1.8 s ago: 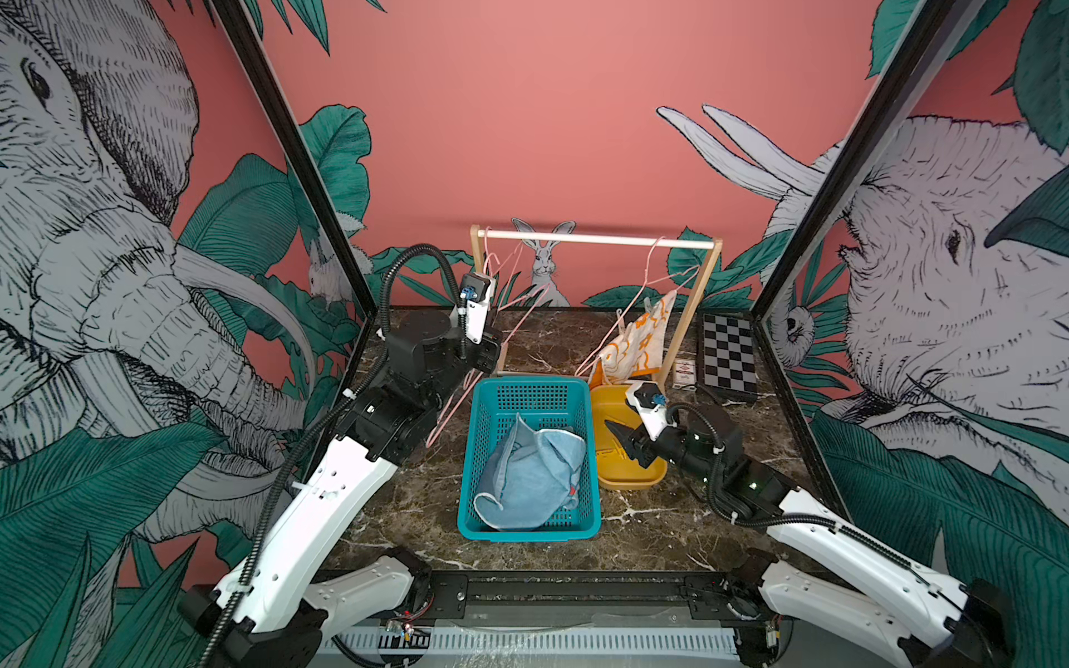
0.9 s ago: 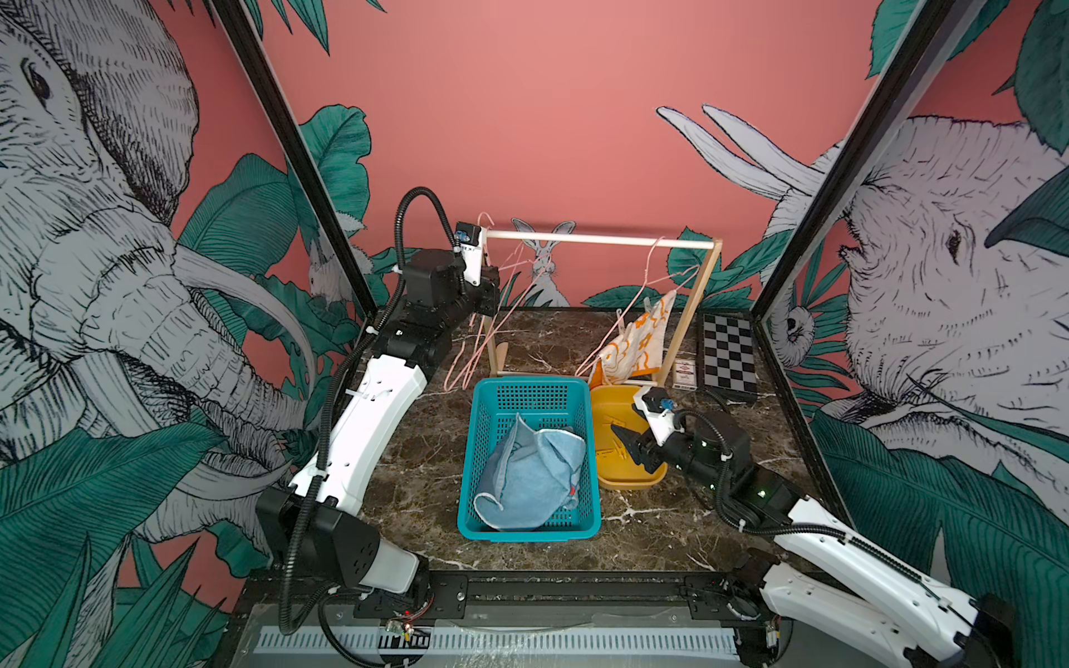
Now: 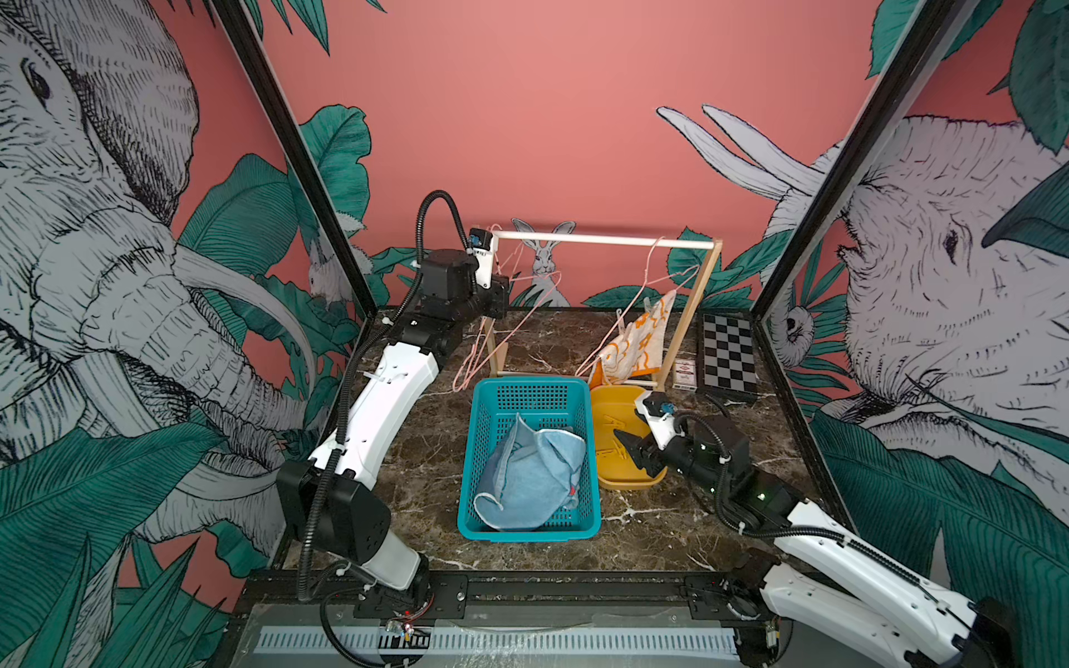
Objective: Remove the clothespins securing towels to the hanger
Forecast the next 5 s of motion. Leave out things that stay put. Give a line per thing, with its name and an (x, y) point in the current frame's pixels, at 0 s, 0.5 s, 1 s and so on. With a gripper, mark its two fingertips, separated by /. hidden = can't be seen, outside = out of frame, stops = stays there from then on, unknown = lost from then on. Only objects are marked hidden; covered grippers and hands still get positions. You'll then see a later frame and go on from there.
pink wire hanger: (501, 312) (492, 313) (497, 319) (508, 322) (515, 322) (526, 313) (522, 310) (507, 306) stops
robot's left gripper: (505, 279)/(506, 279) (495, 286)/(512, 290) (475, 279)/(504, 287) (489, 296)/(518, 309) (564, 310)/(588, 327) (611, 290)/(632, 306) (645, 289)/(659, 300) (644, 282)/(658, 292) (638, 285)/(653, 297) (646, 268)/(662, 282) (652, 279)/(661, 286)
robot's right gripper: (615, 431)/(635, 412) (616, 429)/(636, 411) (618, 429)/(638, 412) (635, 419)/(658, 403) (640, 427)/(663, 412) stops

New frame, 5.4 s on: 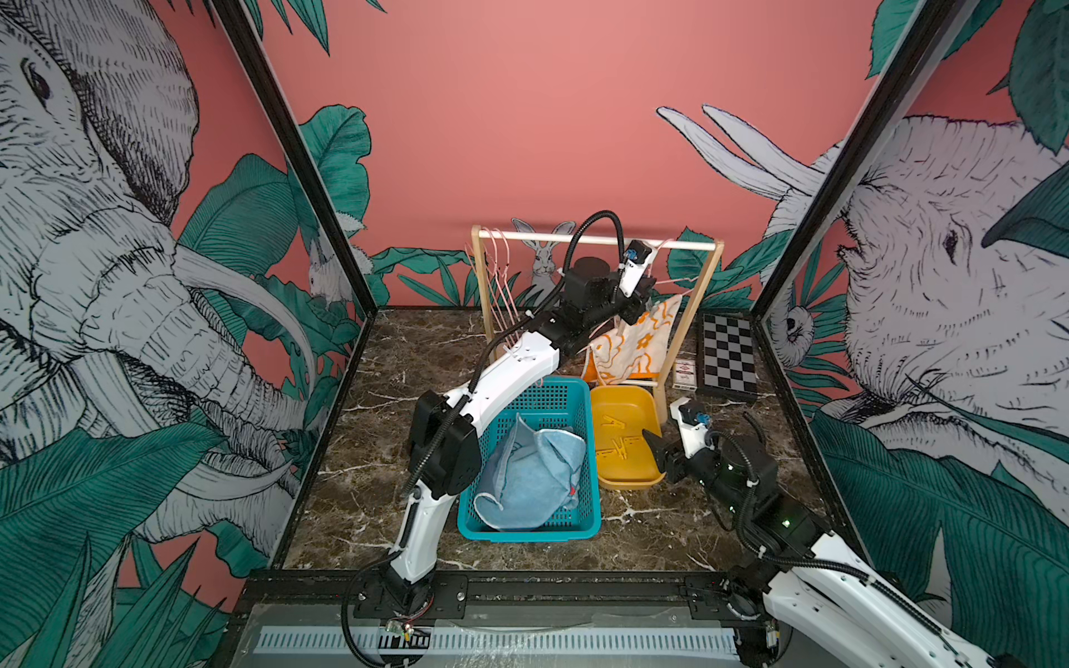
pink wire hanger: (509, 311) (509, 311) (509, 311) (509, 311) (509, 311) (509, 311) (509, 306) (509, 303) (510, 297) (512, 290) (516, 286)
pink wire hanger: (636, 307) (632, 305) (625, 293) (610, 303) (594, 298) (574, 310) (551, 340) (543, 357) (542, 371) (549, 375) (551, 374)
white towel with orange flowers: (633, 344) (629, 344) (624, 337) (608, 345) (594, 350) (571, 365) (547, 390) (539, 405) (537, 418) stops
grey clothespin: (648, 306) (645, 304) (638, 293) (623, 301) (606, 297) (586, 309) (565, 339) (561, 359) (564, 378) (574, 388) (575, 386)
robot's left gripper: (655, 279)/(657, 280) (655, 278)/(656, 279) (647, 261)/(648, 262) (628, 280)/(630, 281) (606, 268)/(607, 270) (584, 277)/(585, 279) (561, 313)/(562, 315) (556, 334)/(557, 336) (561, 345)/(562, 346) (569, 350)/(570, 352) (570, 348)/(571, 349)
robot's right gripper: (645, 430)/(669, 416) (644, 430)/(668, 416) (645, 430)/(669, 416) (644, 430)/(668, 416) (650, 424)/(675, 410) (655, 426)/(680, 411) (639, 432)/(661, 412) (610, 427)/(624, 401) (594, 415)/(604, 385) (583, 410)/(591, 379) (571, 408)/(580, 378)

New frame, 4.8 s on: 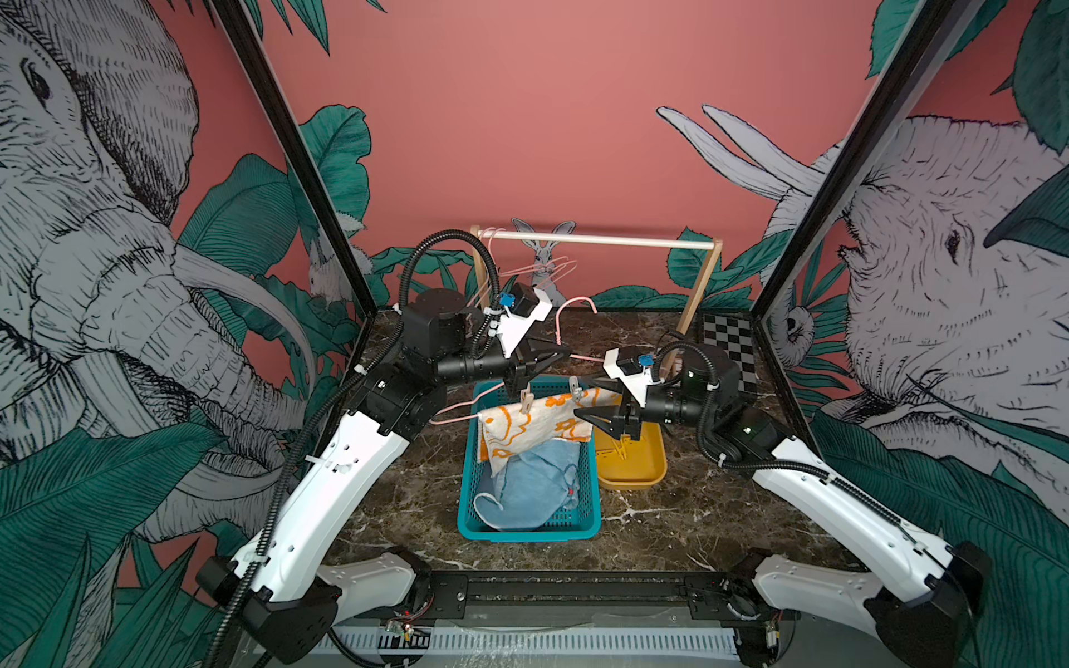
grey clothespin: (575, 386) (576, 386) (577, 390) (579, 393) (580, 396) (581, 395) (583, 391) (589, 387) (603, 389) (620, 400) (625, 419)
robot's right gripper: (574, 412)/(582, 381) (566, 411)/(575, 380) (570, 416)/(577, 383) (569, 418)/(573, 390) (569, 415)/(574, 391) (571, 406)/(573, 393) (571, 399)/(574, 388) (577, 392)/(581, 381) (596, 390)/(602, 380) (617, 400)/(624, 393) (621, 420)/(629, 416)

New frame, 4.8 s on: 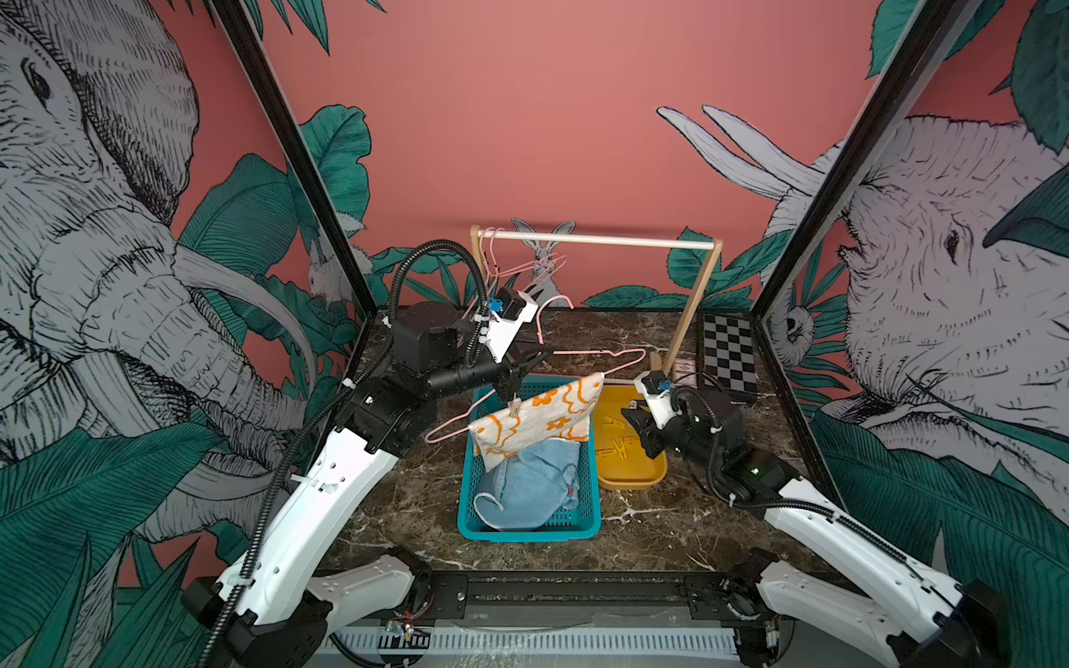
pink wire hanger: (538, 376) (538, 377) (539, 379) (540, 379) (541, 379) (549, 382) (561, 386) (565, 382) stops
grey clothespin: (626, 411) (624, 430) (619, 439) (613, 443) (608, 446) stops
beige clothespin: (515, 407) (516, 409) (517, 410) (518, 410) (519, 410) (527, 409) (538, 409) stops
robot's left gripper: (550, 347)/(551, 348) (551, 348)/(552, 349) (551, 348)/(552, 350) (552, 351)/(553, 353) (550, 349)/(551, 350) (566, 354)/(567, 355) (581, 358)/(582, 359) (585, 356)/(586, 357) stops
robot's right gripper: (623, 410)/(630, 404) (621, 431)/(628, 427) (617, 436)/(626, 432) (613, 442)/(628, 435) (609, 429)/(625, 418) (600, 429)/(611, 409) (570, 425)/(577, 397) (551, 421)/(558, 392) (543, 423)/(548, 393) (538, 429)/(541, 400) (537, 428)/(539, 402)

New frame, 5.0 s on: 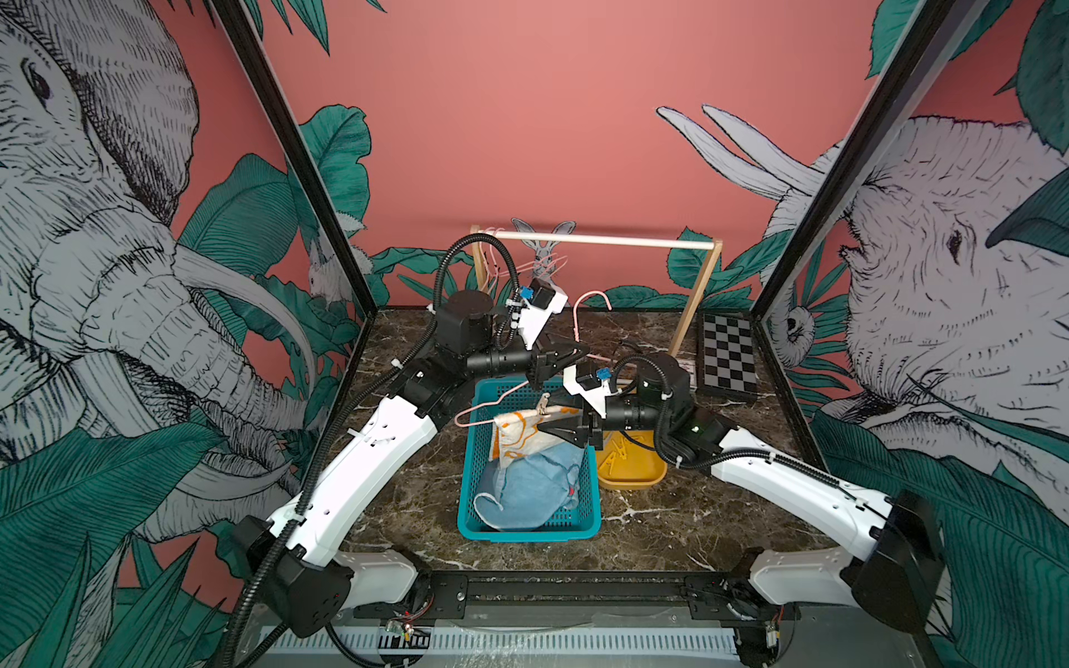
pink wire hanger: (568, 377) (568, 377) (568, 377) (566, 377) (563, 379) (556, 378) (548, 375) stops
beige clothespin: (543, 402) (543, 402) (543, 402) (546, 397) (558, 397) (577, 397) (604, 396) (623, 409) (634, 428) (629, 436) (625, 443)
robot's left gripper: (587, 348)/(588, 349) (588, 348)/(589, 349) (588, 349)/(589, 350) (586, 349)/(587, 350) (584, 349)/(584, 350) (576, 350)/(577, 351) (567, 347)/(568, 348) (559, 344)/(560, 346) stops
robot's right gripper: (537, 428)/(539, 402) (533, 423)/(535, 401) (533, 412)/(535, 401) (537, 404)/(539, 394) (547, 402)/(550, 392) (566, 400)/(570, 391) (593, 394)/(599, 386) (624, 411)/(632, 405) (633, 427)/(640, 424) (628, 433)/(635, 431) (623, 438)/(638, 434)

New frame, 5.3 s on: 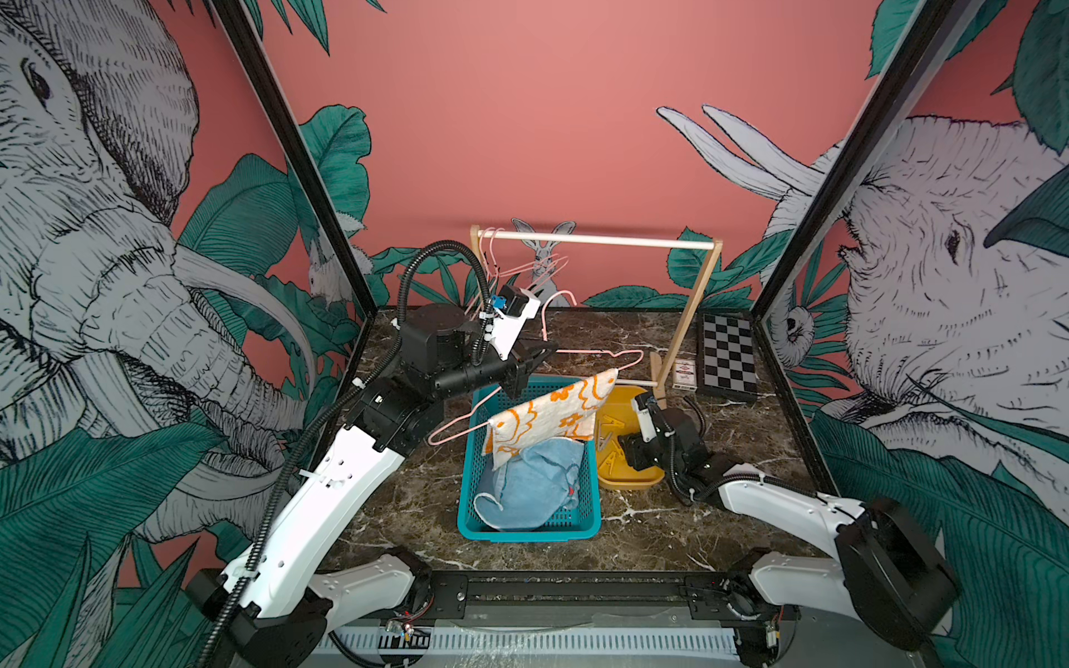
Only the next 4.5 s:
pink wire hanger: (540, 376) (537, 376) (537, 377) (540, 377) (534, 376) (533, 376) (524, 373) (513, 370) (498, 369) (483, 367)
white towel with orange flowers: (550, 412) (548, 412) (549, 415) (551, 416) (548, 414) (548, 412) (549, 407) (550, 401) (556, 391) (564, 381)
robot's left gripper: (555, 345)/(556, 346) (552, 345)/(553, 347) (553, 346)/(554, 347) (554, 348)/(555, 349) (550, 346)/(551, 347) (548, 345)/(549, 346) (542, 344)/(543, 345) (523, 336)/(524, 337) (505, 332)/(507, 333) (490, 330)/(492, 331)
robot's right gripper: (620, 437)/(642, 431) (610, 423)/(631, 410) (601, 418)/(619, 402) (597, 406)/(607, 395) (597, 409)/(605, 400) (598, 403)/(602, 398) (598, 404)/(599, 403) (604, 404)/(605, 403) (617, 396)/(619, 395) (644, 390)/(645, 389)

